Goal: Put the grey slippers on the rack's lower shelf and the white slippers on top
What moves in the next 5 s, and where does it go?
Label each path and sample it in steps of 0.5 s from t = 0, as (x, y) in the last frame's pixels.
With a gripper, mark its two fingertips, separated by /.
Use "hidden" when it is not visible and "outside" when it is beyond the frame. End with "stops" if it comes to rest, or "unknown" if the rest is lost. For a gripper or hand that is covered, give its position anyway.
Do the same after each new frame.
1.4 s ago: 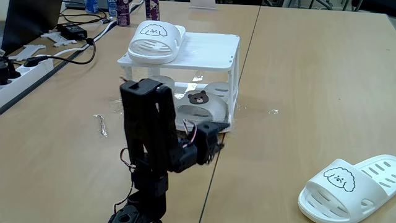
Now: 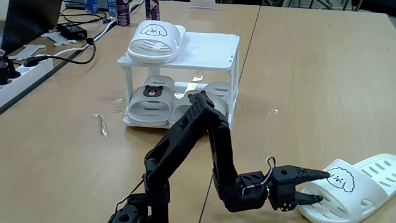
white slipper with dog drawing: (351, 188) (353, 187) (358, 185) (366, 151) (346, 42) (236, 17) (196, 18) (202, 34) (202, 36) (202, 39) (201, 43)
gripper: (332, 175)/(328, 190) (357, 171)/(353, 186) (361, 159)/(358, 172) (380, 132)/(380, 132) (357, 13)/(357, 14) outside outside (203, 14)/(202, 14) (203, 13)/(200, 26) (201, 17)/(197, 35) (198, 20)/(194, 39)

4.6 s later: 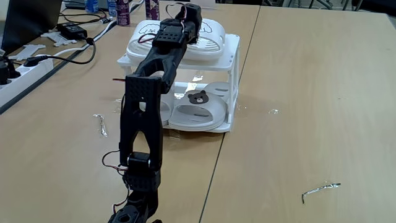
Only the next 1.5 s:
gripper: (201, 14)/(196, 33) (197, 20)/(193, 39) outside/(187, 4) (166, 3)/(166, 3)

